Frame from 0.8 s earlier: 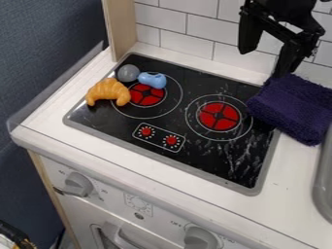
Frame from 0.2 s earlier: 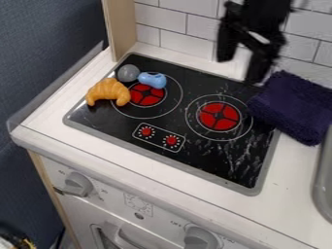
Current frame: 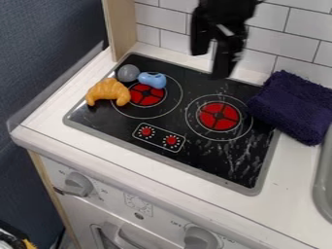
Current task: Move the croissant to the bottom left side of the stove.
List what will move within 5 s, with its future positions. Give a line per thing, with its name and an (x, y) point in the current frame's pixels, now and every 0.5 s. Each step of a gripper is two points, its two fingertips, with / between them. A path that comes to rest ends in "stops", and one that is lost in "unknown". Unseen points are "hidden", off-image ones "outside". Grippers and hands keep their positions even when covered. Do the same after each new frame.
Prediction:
orange toy croissant: (108, 91) (108, 91) (108, 91) (108, 91) (109, 93) (110, 93) (114, 94) (117, 91) (130, 91) (166, 116) (201, 140)
black robot gripper: (198, 53)/(219, 77) (129, 55)/(145, 78) (92, 60)/(108, 81) (93, 71)/(107, 93) (99, 77)/(111, 99) (100, 79)/(111, 98) (103, 81)/(112, 97) (105, 80)/(114, 94) (117, 80)/(126, 95) (153, 103)/(161, 120) (189, 125)/(197, 144)

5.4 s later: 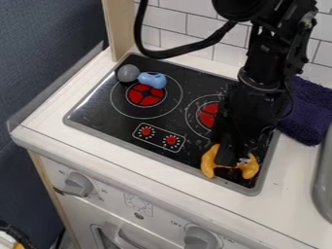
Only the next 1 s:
black robot gripper: (218, 143)/(225, 164) (216, 136)/(224, 160) (215, 131)/(224, 158)

